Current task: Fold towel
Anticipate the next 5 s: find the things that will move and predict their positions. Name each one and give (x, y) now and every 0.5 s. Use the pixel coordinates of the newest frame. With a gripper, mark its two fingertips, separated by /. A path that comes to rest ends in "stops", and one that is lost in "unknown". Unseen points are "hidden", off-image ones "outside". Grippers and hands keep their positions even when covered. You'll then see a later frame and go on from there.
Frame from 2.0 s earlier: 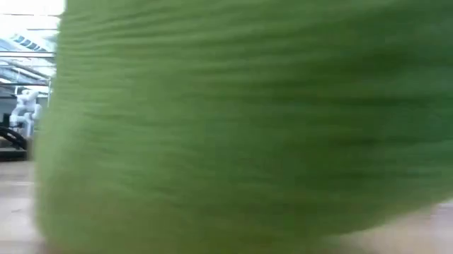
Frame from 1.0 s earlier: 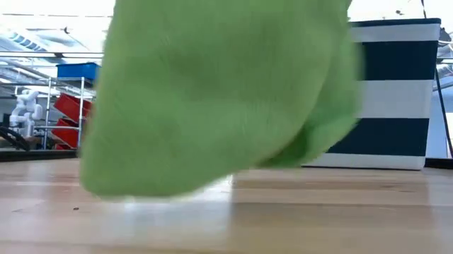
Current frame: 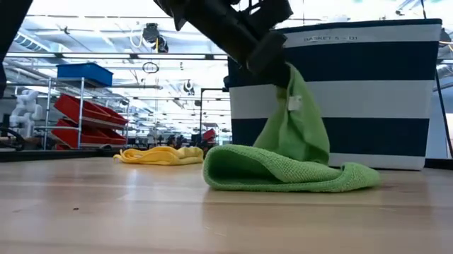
green towel: (290, 147) (290, 148) (289, 149) (286, 150) (290, 152) (326, 159) (361, 173) (361, 175) (361, 183) (358, 183) (356, 182)
robot's left gripper: (297, 81)/(300, 82) (293, 75)/(298, 79) (285, 84)/(288, 90) (281, 89)/(284, 95) (275, 95)/(277, 101) (270, 99)/(271, 106) (255, 101)/(255, 109) (232, 93)/(231, 102) (256, 54)/(253, 49) (285, 109)/(273, 115) (329, 110)/(317, 110)
robot's right gripper: outside outside/(423, 40) (409, 96)/(371, 91) (348, 170)/(322, 160) (331, 188)/(324, 185) (403, 193)/(403, 193) outside outside outside outside outside

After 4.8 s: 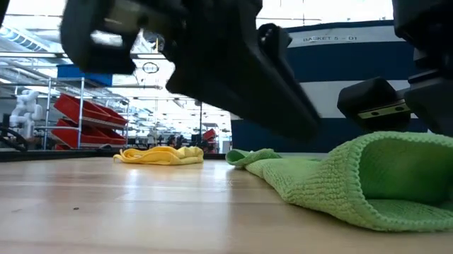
green towel: (357, 183) (354, 181) (357, 179) (365, 132) (372, 85) (365, 60) (306, 67) (345, 92) (340, 121) (334, 149) (324, 163)
robot's left gripper: (323, 111)/(314, 116) (346, 124)/(337, 146) (334, 162)/(329, 210) (333, 171)/(333, 172) outside outside outside outside (291, 44)/(291, 44) (266, 95)/(266, 95) (246, 131)/(246, 132)
robot's right gripper: outside outside (451, 190)/(451, 190) (450, 178)/(450, 178) outside outside outside outside (406, 13)/(406, 13) (338, 95)/(338, 95) (314, 116)/(308, 115)

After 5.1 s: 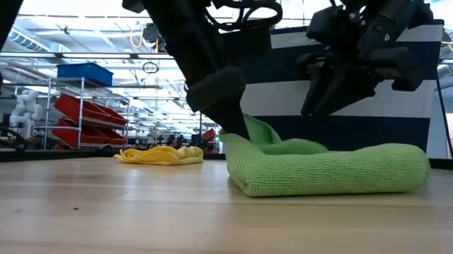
green towel: (322, 164) (324, 164) (324, 166) (323, 164) (326, 169) (326, 169) (326, 169) (326, 169) (332, 171) stops
robot's left gripper: (246, 132)/(247, 133) (253, 128)/(255, 131) (253, 118)/(260, 126) (253, 88)/(262, 97) (258, 94)/(266, 101) (271, 80)/(280, 83) (288, 108)/(297, 112) (294, 134)/(304, 136) (322, 157)/(336, 157) (356, 134)/(372, 125) (360, 116)/(371, 115)
robot's right gripper: (313, 118)/(304, 116) (338, 110)/(322, 110) (337, 84)/(320, 85) (357, 83)/(337, 84) (399, 65)/(375, 69) (431, 21)/(402, 30) outside/(430, 17) outside outside outside/(428, 95) (379, 137)/(355, 134)

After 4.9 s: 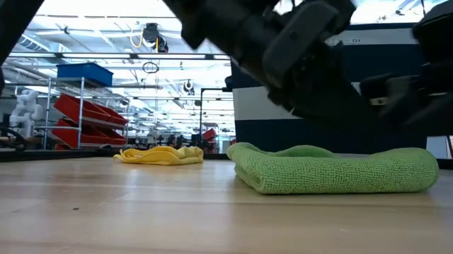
green towel: (334, 170) (336, 171) (357, 172) (395, 170) (423, 165) (431, 163) stops
robot's left gripper: (365, 122)/(378, 119) (329, 77)/(333, 78) (320, 72)/(321, 73) (319, 72)/(321, 74) (316, 74)/(317, 76) (312, 77)/(312, 79) (312, 79)/(312, 81) (315, 72)/(317, 80) (315, 73)/(320, 79) (317, 74)/(323, 76) (332, 67)/(341, 65)
robot's right gripper: (399, 133)/(372, 131) (327, 147)/(313, 145) (367, 191)/(348, 189) outside/(447, 185) outside outside outside outside outside (367, 2)/(358, 4) (344, 29)/(338, 29)

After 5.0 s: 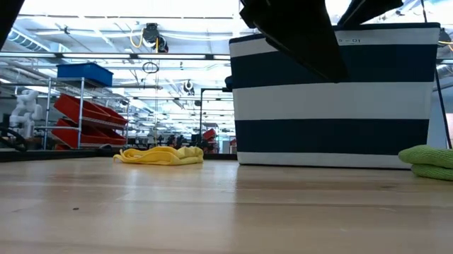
navy and white striped basket: (335, 96) (333, 96) (297, 94) (269, 93) (271, 97) (271, 97) (271, 97) (270, 97) (254, 96) (243, 96) (239, 96)
yellow towel: (159, 156) (159, 156) (147, 156) (137, 155) (132, 155) (132, 155) (132, 155) (132, 155) (125, 155) (120, 155) (118, 155)
robot's left gripper: (332, 67)/(341, 65) (339, 61)/(351, 57) (345, 57)/(359, 52) (352, 51)/(367, 46) (354, 50)/(369, 44) (353, 50)/(369, 44) (354, 50)/(370, 44) (363, 47)/(381, 38) (367, 44)/(387, 34) stops
robot's right gripper: (344, 29)/(338, 29) (329, 42)/(323, 44) (305, 50)/(304, 50) (281, 49)/(281, 49) (279, 31)/(272, 33) outside (378, 24)/(370, 30) (374, 78)/(371, 76) (340, 61)/(338, 63) (355, 88)/(353, 88) (356, 105)/(348, 105)

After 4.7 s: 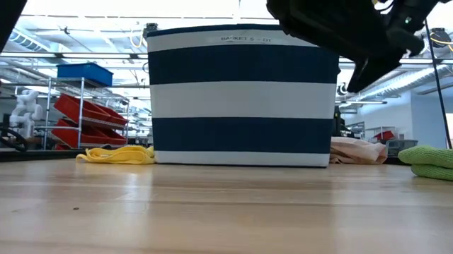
navy and white striped basket: (243, 96) (237, 96) (230, 96) (224, 96) (224, 96) (224, 96) (223, 96) (222, 95) (222, 95) (224, 96) (229, 99)
yellow towel: (120, 155) (117, 155) (113, 155) (109, 155) stops
pale pink towel: (346, 152) (346, 152) (346, 152) (346, 152) (346, 152) (346, 152) (348, 151) (346, 144) (341, 122) (344, 118) (352, 151)
robot's left gripper: (366, 44)/(384, 35) (368, 43)/(386, 34) (366, 45)/(384, 36) (364, 49)/(381, 42) (364, 49)/(381, 41) (365, 48)/(382, 40) (364, 49)/(381, 42) (348, 79)/(362, 78) (336, 96)/(347, 103) (315, 104)/(325, 112) (310, 106)/(319, 114)
robot's right gripper: (354, 93)/(349, 92) (347, 113)/(340, 112) (343, 145)/(335, 142) (343, 143)/(343, 136) (340, 145)/(343, 139) (347, 163)/(349, 157) (355, 160)/(355, 160) (341, 127)/(341, 127) (332, 53)/(332, 53) outside outside

